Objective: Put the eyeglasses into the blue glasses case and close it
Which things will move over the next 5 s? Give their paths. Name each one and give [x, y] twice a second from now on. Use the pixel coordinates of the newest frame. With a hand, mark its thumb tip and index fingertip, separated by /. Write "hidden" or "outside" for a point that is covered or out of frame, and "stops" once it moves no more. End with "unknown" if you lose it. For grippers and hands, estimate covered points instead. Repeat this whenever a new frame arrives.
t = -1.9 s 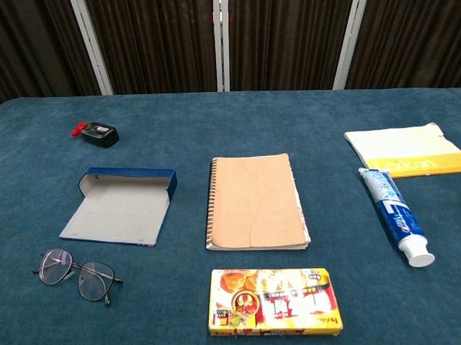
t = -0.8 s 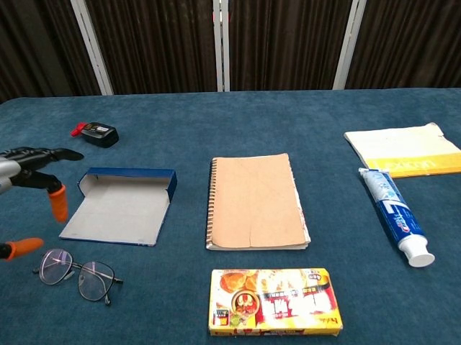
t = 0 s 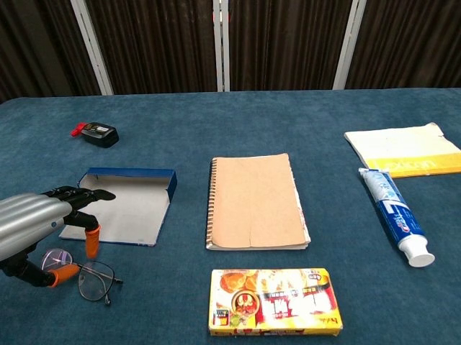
wire-frame eyeglasses: [77, 275] [76, 276] [80, 267] [101, 207] [112, 190] [123, 191] [129, 195] [130, 193] [132, 190] stops
left robot hand: [78, 268]/[91, 257] [78, 270]/[84, 266] [80, 262]/[83, 259] [98, 204]/[101, 201] [110, 187]/[112, 185] [114, 191]/[127, 154] [118, 197]/[142, 128] [128, 193]/[151, 128] [133, 187]/[153, 124] [125, 183]/[146, 118] [90, 210]/[119, 165]

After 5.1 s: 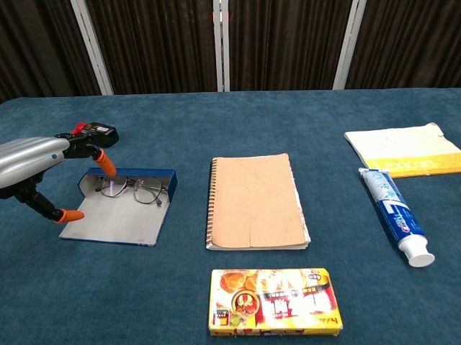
wire-frame eyeglasses: [132, 189] [132, 189] [132, 189] [132, 189] [133, 188] [133, 188] [135, 186] [141, 182] [144, 178] [134, 185] [109, 202]
blue glasses case: [121, 205] [121, 205] [121, 205] [121, 205] [122, 204] [122, 204] [124, 201] [131, 191] [136, 182] [126, 188] [101, 201]
left robot hand: [83, 215]/[114, 175] [94, 233]/[116, 208] [101, 249]/[122, 223] [103, 243]/[123, 218] [104, 243]/[123, 219] [102, 244]/[121, 219] [104, 239]/[122, 218] [101, 218]/[119, 209] [109, 198]/[122, 193] [98, 195]/[106, 192] [65, 190]/[74, 191]

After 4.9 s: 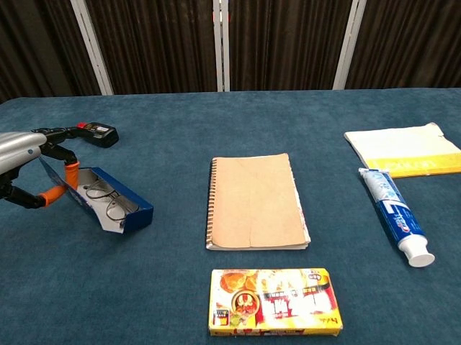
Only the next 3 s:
wire-frame eyeglasses: [110, 200] [102, 212] hidden hidden hidden hidden hidden
blue glasses case: [102, 199] [97, 209] [94, 214] [95, 218] [95, 218] [93, 218] [91, 218]
left robot hand: [64, 188]/[73, 190] [70, 196]/[78, 194] [76, 201]/[86, 193] [68, 197]/[106, 127] [76, 227]/[126, 164] [82, 232]/[112, 198] [77, 233]/[117, 191]

